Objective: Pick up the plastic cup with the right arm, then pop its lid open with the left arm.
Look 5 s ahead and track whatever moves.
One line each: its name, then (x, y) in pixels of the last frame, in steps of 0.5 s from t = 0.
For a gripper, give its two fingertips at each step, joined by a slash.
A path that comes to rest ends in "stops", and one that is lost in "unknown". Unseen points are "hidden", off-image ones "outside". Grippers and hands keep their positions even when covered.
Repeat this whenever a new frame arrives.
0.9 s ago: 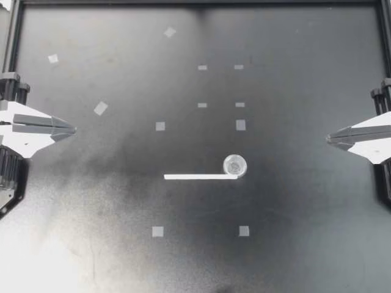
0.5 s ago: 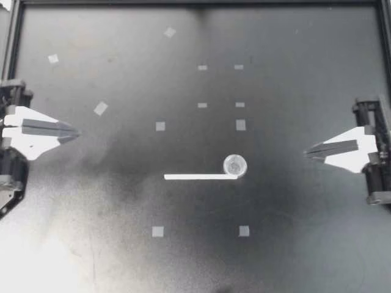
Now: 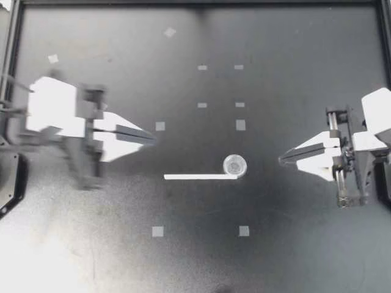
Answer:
translucent plastic cup: (235, 167) (235, 167) (235, 167) (235, 167) (236, 167) (237, 168) (237, 171) (236, 172) (248, 156) (240, 150) (229, 155)
clear round plastic lid: (235, 165) (235, 165) (235, 165) (235, 165) (235, 166) (234, 167) (231, 171) (230, 172) (244, 154) (239, 149) (228, 171)
left gripper: (156, 139)/(156, 142) (211, 153)/(211, 155) (219, 159)/(219, 161) (224, 162)/(223, 165) (228, 165)/(227, 167) (229, 166)/(229, 169) (229, 167)/(229, 169) (226, 163)/(225, 165) (206, 142)/(206, 156) (205, 139)/(203, 151) (216, 147)/(213, 150)
right gripper: (279, 159)/(279, 162) (268, 159)/(268, 184) (253, 163)/(249, 187) (246, 160)/(241, 183) (240, 158)/(235, 181) (238, 160)/(233, 182) (236, 165)/(232, 183) (236, 167)/(234, 182) (245, 149)/(245, 168) (239, 141)/(240, 164) (229, 146)/(231, 168)

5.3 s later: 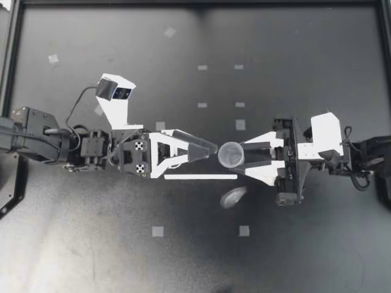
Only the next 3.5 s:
translucent plastic cup: (232, 155) (238, 150) (241, 148) (237, 152) stops
clear round plastic lid: (233, 197) (223, 203) (215, 208) stops
left gripper: (217, 148)/(217, 150) (202, 143)/(201, 163) (194, 140)/(194, 172) (199, 141)/(199, 173) stops
right gripper: (232, 147)/(232, 169) (237, 144)/(235, 166) (238, 143)/(235, 165) (235, 146)/(232, 169) stops

